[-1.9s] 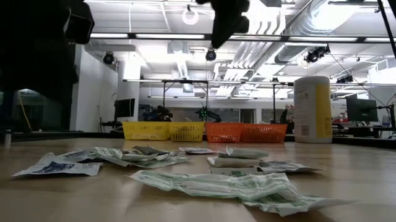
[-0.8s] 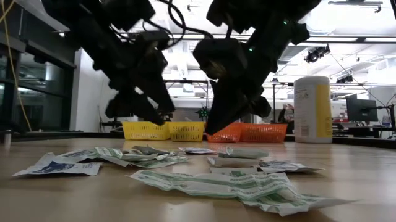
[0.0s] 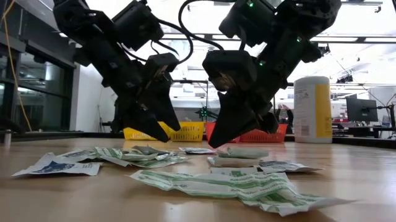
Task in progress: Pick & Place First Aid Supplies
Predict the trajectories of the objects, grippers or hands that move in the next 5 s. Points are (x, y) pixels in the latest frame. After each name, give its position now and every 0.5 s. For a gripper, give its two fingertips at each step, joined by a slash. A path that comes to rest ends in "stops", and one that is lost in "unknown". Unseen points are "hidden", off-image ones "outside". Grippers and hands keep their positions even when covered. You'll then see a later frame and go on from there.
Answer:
blue and white wipe packet: (197, 150) (193, 149) (192, 149) (192, 149) (191, 149) (190, 148) (193, 133) (198, 109) (202, 85) (199, 88) (193, 95)
robot's left gripper: (167, 140)/(178, 129) (168, 141)/(178, 130) (173, 150)/(186, 138) (169, 152)/(183, 138) (174, 150)/(187, 135) (178, 146)/(185, 138) (182, 142)/(182, 142) (193, 128)/(193, 128) (196, 83)/(196, 83) (187, 79)/(187, 79) (192, 96)/(192, 96)
robot's right gripper: (211, 144)/(211, 144) (215, 156)/(215, 156) (217, 160)/(217, 160) (217, 161)/(217, 161) (216, 160)/(216, 160) (213, 159)/(213, 159) (212, 155)/(212, 155) (235, 111)/(235, 111) (248, 76)/(248, 76) (250, 79)/(250, 79) (251, 81)/(251, 81)

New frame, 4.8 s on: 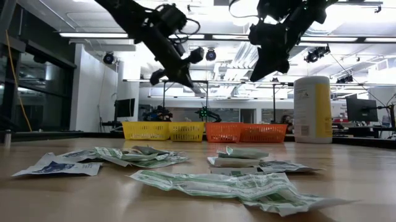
blue and white wipe packet: (197, 90) (188, 103) (179, 117) hidden hidden hidden hidden hidden hidden hidden hidden
white and green ointment sachet: (247, 152) (247, 152) (247, 152) (247, 152) (247, 152) (247, 152) (247, 152) (247, 152) (247, 152) (244, 151) (241, 144)
robot's left gripper: (191, 86)/(191, 86) (183, 109)/(183, 109) (179, 110)/(179, 110) (178, 111)/(181, 111) (192, 105)/(197, 102) (192, 107)/(196, 105) (166, 111)/(170, 108) (133, 108)/(135, 103) (118, 110)/(120, 106) stops
robot's right gripper: (251, 80)/(251, 80) (251, 81)/(251, 81) (252, 82)/(252, 82) (251, 81)/(251, 81) (251, 80)/(251, 80) (260, 83)/(260, 83) (266, 66)/(266, 66) (266, 109)/(262, 115) (229, 125)/(225, 130) (234, 144)/(228, 144) (230, 155)/(227, 154)

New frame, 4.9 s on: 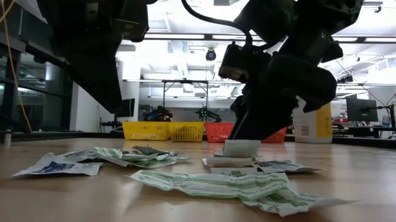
white and green ointment sachet: (241, 149) (242, 125) (242, 101) (244, 85) (257, 98) (258, 105) (255, 119) hidden hidden hidden hidden
robot's left gripper: (117, 111)/(119, 107) (118, 110)/(121, 106) (120, 109)/(123, 105) (133, 104)/(138, 100) (159, 111)/(166, 108) (173, 113)/(180, 111) (173, 114)/(181, 112) (173, 115)/(180, 112) (173, 115)/(180, 112) (170, 112)/(177, 110) (163, 109)/(168, 105)
robot's right gripper: (231, 155)/(227, 154) (228, 153)/(228, 153) (219, 94)/(219, 94) (244, 73)/(244, 73) (254, 89)/(254, 89) (257, 98)/(257, 98) (253, 113)/(253, 113) (256, 118)/(257, 118) (254, 110)/(260, 110) (241, 79)/(244, 83) (249, 72)/(250, 79)

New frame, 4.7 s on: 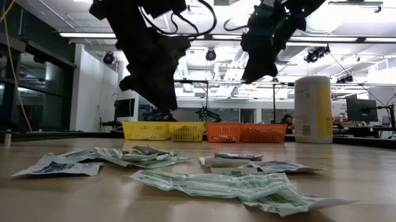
blue and white wipe packet: (238, 156) (238, 156) (238, 156) (238, 156) (238, 156) (238, 155) (247, 154) (244, 144) (222, 103) (196, 89) (186, 86)
robot's left gripper: (168, 111)/(175, 108) (158, 107)/(162, 103) (134, 108)/(137, 103) (113, 110)/(114, 105) (109, 111)/(110, 107) (105, 112)/(107, 109) (107, 112)/(108, 109) (109, 111)/(110, 108) (124, 107)/(129, 105) (133, 113)/(140, 113) (140, 115)/(147, 116)
robot's right gripper: (242, 79)/(245, 83) (256, 67)/(252, 72) (251, 83)/(244, 88) (277, 127)/(249, 125) (259, 139)/(235, 133) (263, 161)/(242, 155) (287, 185)/(280, 184) (262, 156)/(262, 156) (224, 104)/(224, 104) (200, 88)/(200, 88) (187, 87)/(187, 87)

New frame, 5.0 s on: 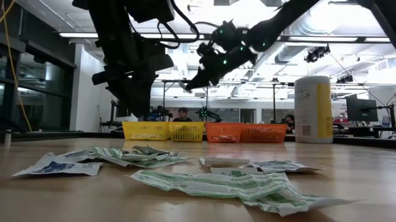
blue and white wipe packet: (186, 86) (189, 115) hidden hidden hidden hidden hidden hidden hidden hidden hidden
robot's left gripper: (140, 115)/(147, 116) (139, 116)/(147, 116) (139, 116)/(147, 116) (138, 118)/(146, 117) (134, 122)/(140, 119) (129, 121)/(133, 117) (130, 120)/(133, 116) (110, 136)/(113, 131) (122, 135)/(127, 129) (130, 141)/(137, 136) (139, 139)/(147, 133)
robot's right gripper: (187, 87)/(187, 87) (190, 110)/(190, 110) (189, 106)/(191, 107) (212, 89)/(212, 91) (236, 83)/(236, 88) (215, 79)/(215, 79) (195, 102)/(195, 102) (170, 129)/(170, 129) (173, 153)/(173, 153) (174, 156)/(174, 156) (174, 156)/(174, 156)

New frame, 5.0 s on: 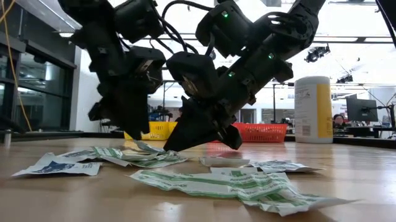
blue and white wipe packet: (149, 147) (148, 147) (155, 133) (161, 120) (167, 106) (171, 98) (176, 96) hidden hidden hidden hidden
robot's left gripper: (139, 139)/(147, 133) (136, 161)/(143, 154) (146, 152)/(146, 151) (148, 150)/(148, 150) (168, 107)/(168, 107) (169, 99)/(169, 99) (176, 94)/(176, 94) (183, 111)/(183, 111) (180, 113)/(187, 111) (177, 92)/(184, 90) (149, 90)/(155, 85)
robot's right gripper: (174, 156)/(174, 156) (174, 157)/(174, 157) (175, 158)/(175, 158) (179, 138)/(179, 138) (216, 98)/(216, 98) (228, 92)/(228, 92) (231, 97)/(231, 97) (238, 102)/(238, 102) (241, 103)/(241, 103) (253, 101)/(253, 101) (282, 82)/(281, 83)

